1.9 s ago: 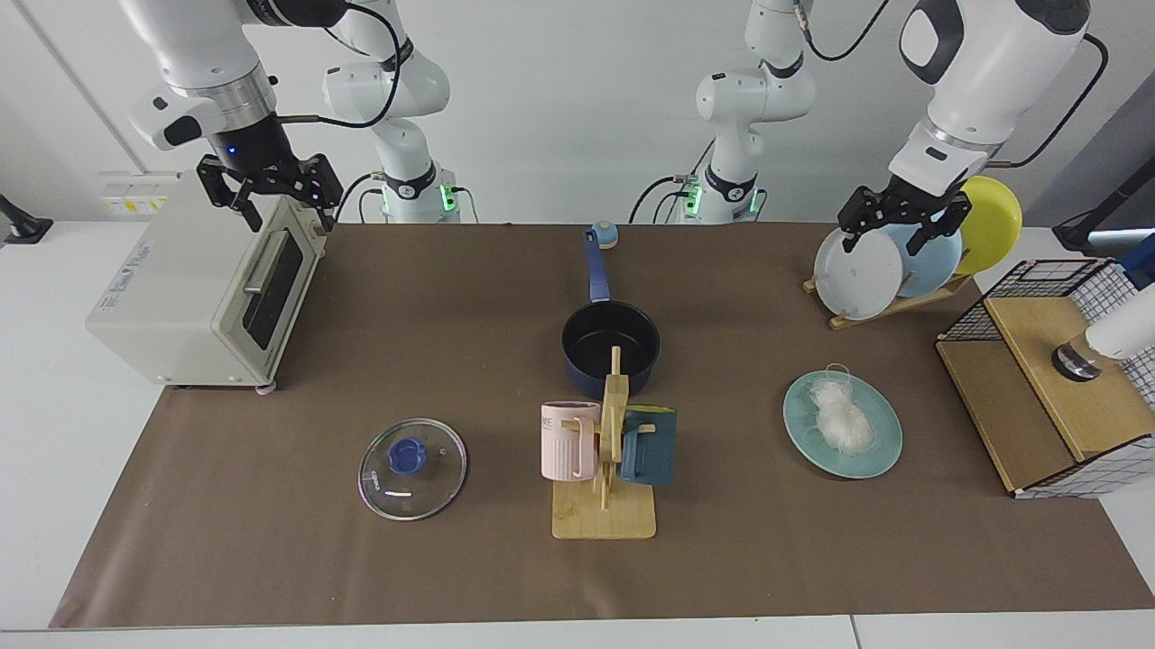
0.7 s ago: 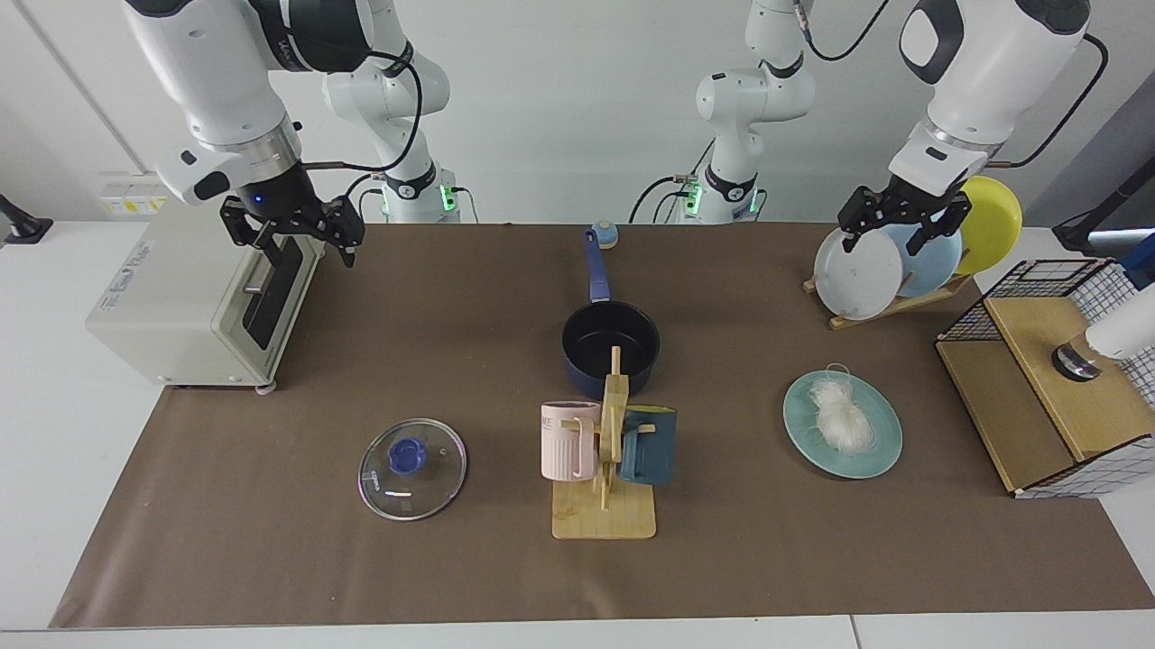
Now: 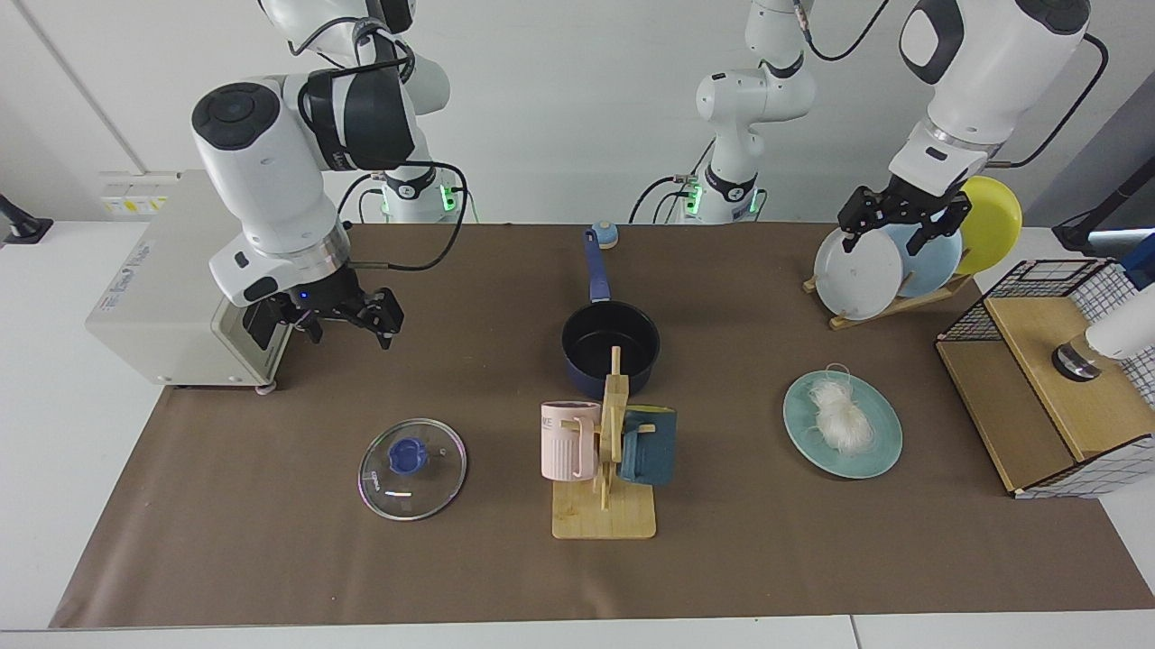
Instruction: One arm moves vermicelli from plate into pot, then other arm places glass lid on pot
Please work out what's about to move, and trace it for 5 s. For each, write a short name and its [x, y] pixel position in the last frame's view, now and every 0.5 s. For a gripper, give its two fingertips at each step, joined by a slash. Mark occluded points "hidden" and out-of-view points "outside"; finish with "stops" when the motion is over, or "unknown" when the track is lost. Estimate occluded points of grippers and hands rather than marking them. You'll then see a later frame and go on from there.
robot's left gripper: [850, 248]/[908, 251] [850, 248]/[908, 251] [850, 248]/[908, 251] [850, 248]/[908, 251] [850, 248]/[908, 251] [850, 248]/[908, 251] [850, 248]/[908, 251] [850, 248]/[908, 251] [850, 248]/[908, 251] [856, 252]/[915, 254] [857, 360]/[910, 355]
robot's right gripper: [322, 339]/[386, 345] [352, 390]/[412, 396] [371, 431]/[428, 436] [377, 449]/[432, 454] [382, 459]/[436, 464] [386, 460]/[439, 465] [394, 459]/[446, 466] [396, 460]/[448, 465] [388, 463]/[442, 464] [399, 466]/[431, 466] [401, 465]/[427, 465]

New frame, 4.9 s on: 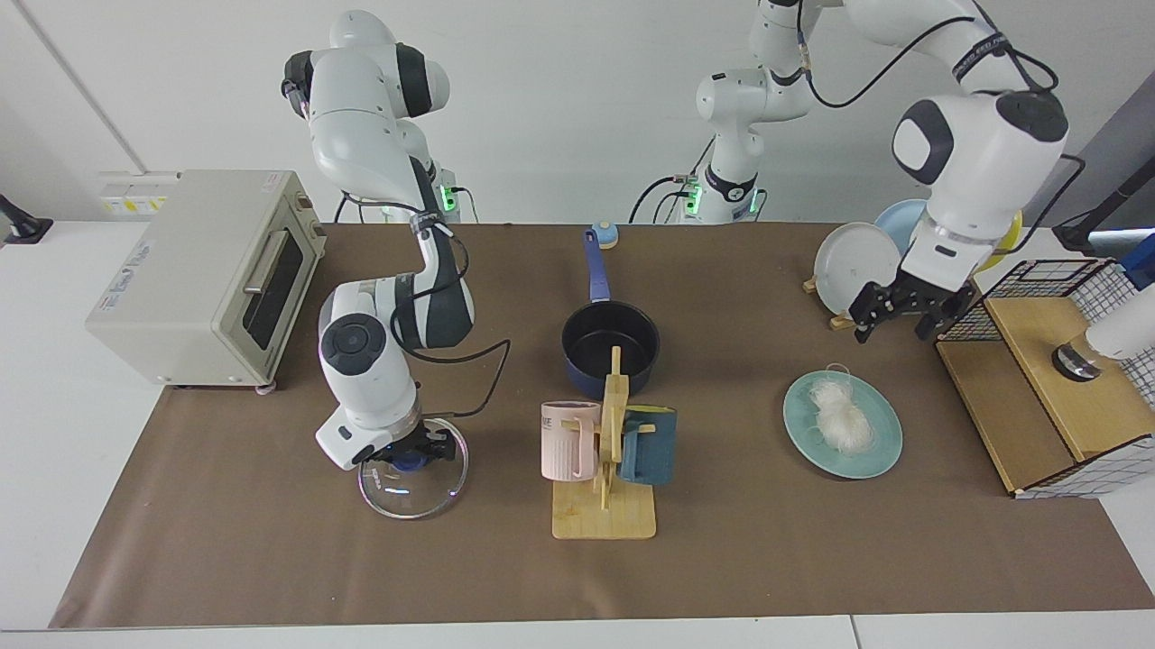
glass lid with blue knob: [412, 467] [408, 448] [401, 416] [388, 362] [372, 325] [374, 327] [375, 328] [375, 328] [376, 328] stops
white vermicelli bundle: [839, 415] [839, 415] [841, 416] [843, 418] [850, 405] [800, 341] [706, 313] [640, 323] [619, 343] [612, 355] [611, 354]
robot's left gripper: [862, 341]/[917, 337] [837, 416]/[884, 408] [823, 425]/[868, 415] [816, 431]/[853, 422] [831, 418]/[853, 413] [798, 338]/[824, 336] [664, 305]/[690, 306] [621, 318]/[645, 320] [597, 342]/[619, 344] [598, 352]/[620, 354] [594, 354]/[630, 356]
robot's right gripper: [402, 466]/[427, 466] [398, 447]/[425, 446] [390, 414]/[418, 412] [377, 360]/[405, 358] [361, 322]/[389, 320] [363, 324]/[391, 322] [363, 324]/[391, 322] [363, 324]/[391, 322] [364, 324]/[392, 322] [367, 325]/[395, 322] [375, 326]/[403, 323]

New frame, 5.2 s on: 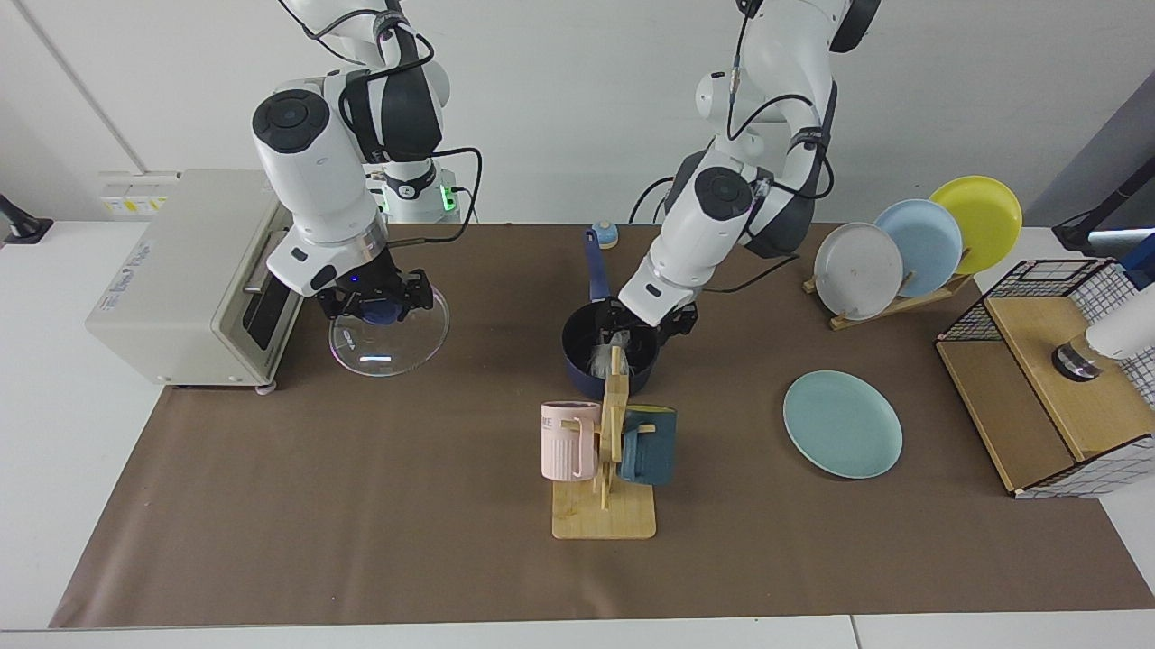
glass lid with blue knob: [388, 328] [430, 321] [529, 304] [582, 309] [602, 331] [610, 339] stops
robot's left gripper: [610, 339]/[660, 341] [715, 302]/[772, 306] [854, 251]/[913, 254] stops
robot's right gripper: [376, 326]/[404, 323] [419, 317]/[447, 315] [517, 299]/[543, 300] [573, 305]/[598, 308] [593, 330]/[616, 334] [601, 336]/[624, 341] stops

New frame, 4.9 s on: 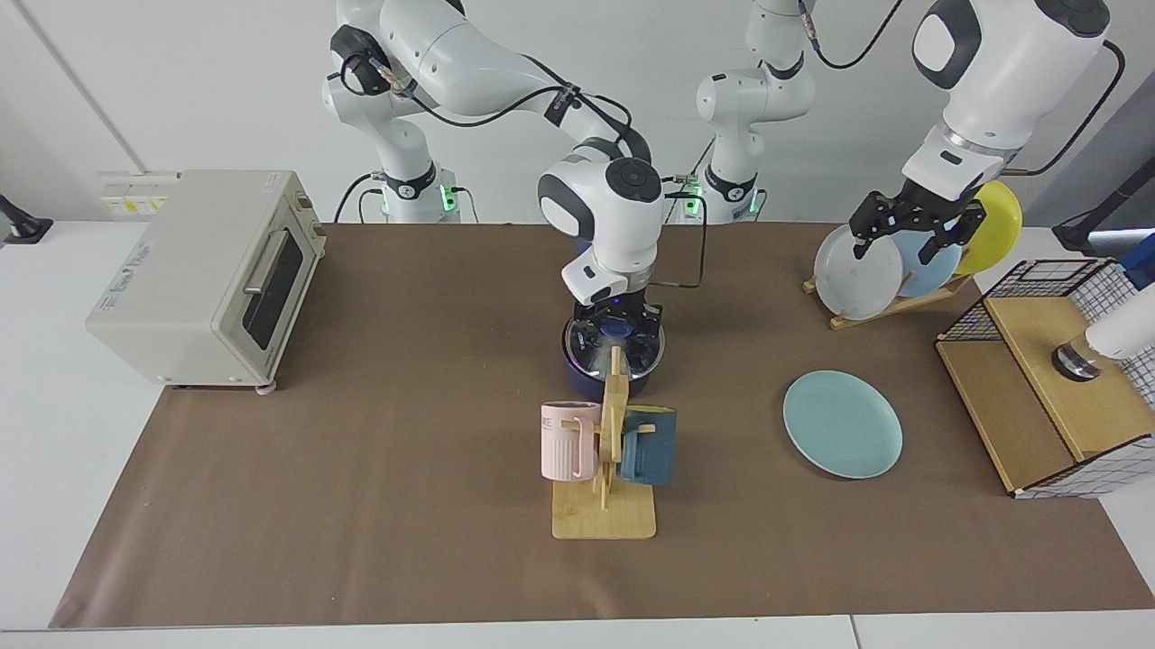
robot's right gripper: [605, 337]/[628, 342] [602, 338]/[625, 343] [601, 339]/[624, 344] [580, 334]/[630, 346] [581, 308]/[637, 315] [480, 298]/[540, 302] [350, 307]/[411, 309] [245, 295]/[309, 294] [224, 240]/[287, 240] [230, 234]/[292, 234] [235, 234]/[301, 236]

